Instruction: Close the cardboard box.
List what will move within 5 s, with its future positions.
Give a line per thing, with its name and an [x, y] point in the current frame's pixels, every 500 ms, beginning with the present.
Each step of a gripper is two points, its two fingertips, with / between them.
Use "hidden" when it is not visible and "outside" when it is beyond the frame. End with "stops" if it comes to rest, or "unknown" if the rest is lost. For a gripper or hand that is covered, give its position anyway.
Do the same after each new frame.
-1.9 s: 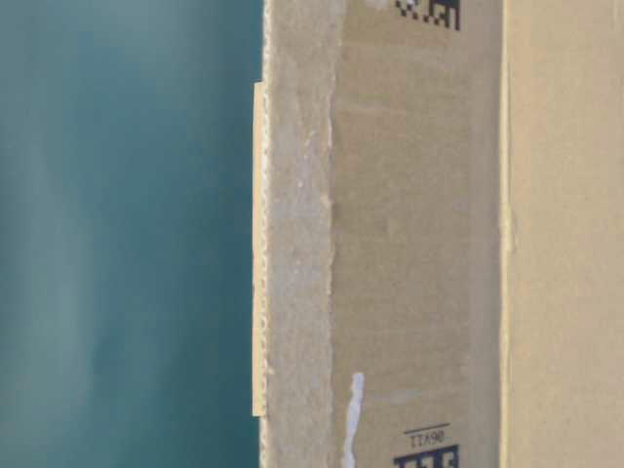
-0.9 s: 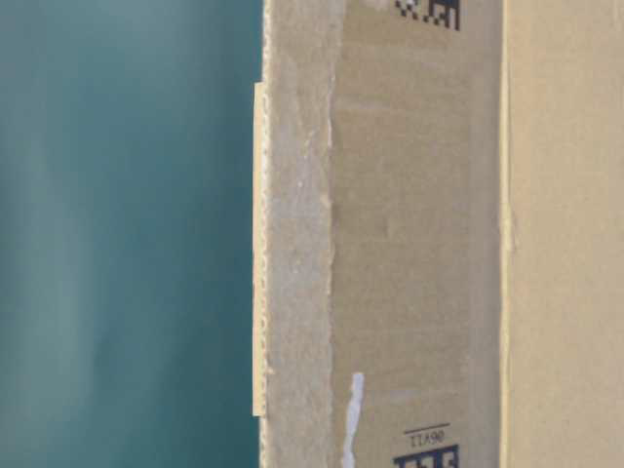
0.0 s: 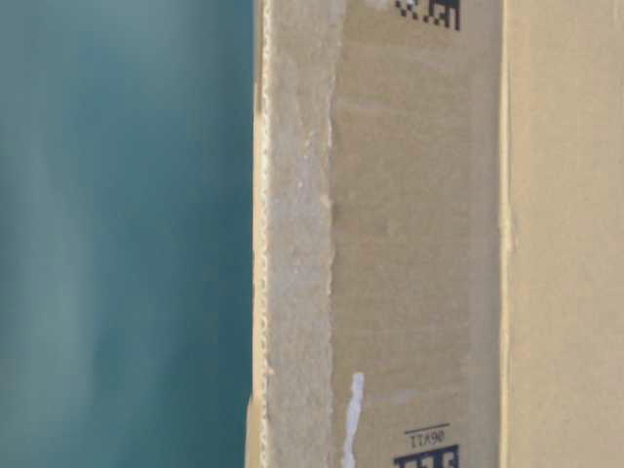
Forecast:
left gripper: outside outside outside outside [346, 210]/[352, 212] [347, 183]/[353, 185] [372, 173]/[378, 175] [384, 171]/[391, 173] stops
right gripper: outside outside outside outside [158, 7]/[163, 9] [157, 9]/[163, 11] [157, 9]/[163, 11] [165, 24]/[174, 25] [180, 49]/[192, 48] [191, 69]/[207, 66] outside

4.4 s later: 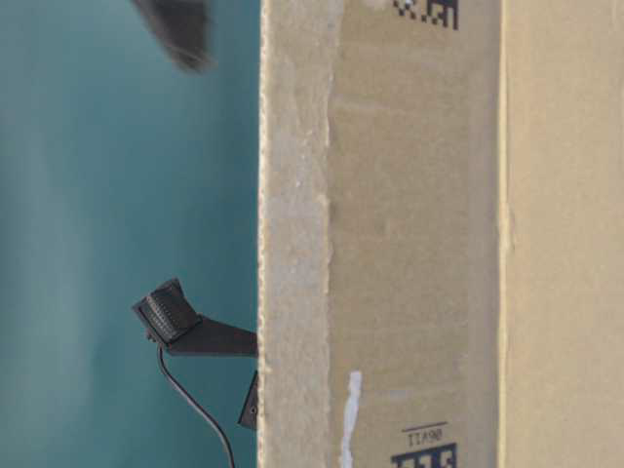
cardboard box: [468, 234] [464, 234] [461, 234] [469, 234] [497, 234] [497, 234] [489, 234] [483, 234] [483, 234] [480, 234] [468, 234]
left gripper: [384, 172]/[391, 174] [384, 172]/[391, 174] [384, 172]/[391, 174] [384, 172]/[391, 174] [383, 171]/[392, 174] [383, 171]/[392, 175] [292, 194]/[300, 198] [240, 219]/[246, 224] [321, 250]/[323, 256] [322, 250]/[324, 255] [301, 227]/[303, 234]
right gripper: [191, 69]/[207, 66] outside outside [282, 10]/[297, 9] [419, 64]/[431, 60] [432, 79]/[445, 74] [432, 80]/[445, 75] [432, 81]/[444, 76] [431, 82]/[443, 77] [429, 83]/[442, 79] [426, 86]/[439, 81]

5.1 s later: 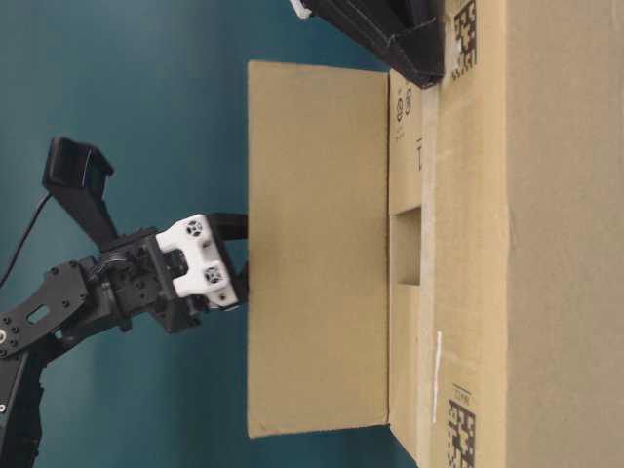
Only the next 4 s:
cardboard box: [466, 234] [485, 234] [502, 234] [509, 234] stops
left gripper: [297, 222]/[299, 229] [355, 242]/[357, 248] [387, 259]/[392, 268] [399, 269]/[405, 278] [374, 287]/[384, 296] [336, 312]/[351, 323] [337, 348]/[357, 357] [373, 378]/[393, 385] [401, 385]/[418, 391]
right gripper: [425, 87]/[438, 82] [420, 90]/[433, 85] [417, 92]/[430, 88] [403, 100]/[415, 96] [399, 106]/[411, 102] [409, 108]/[420, 103] stops

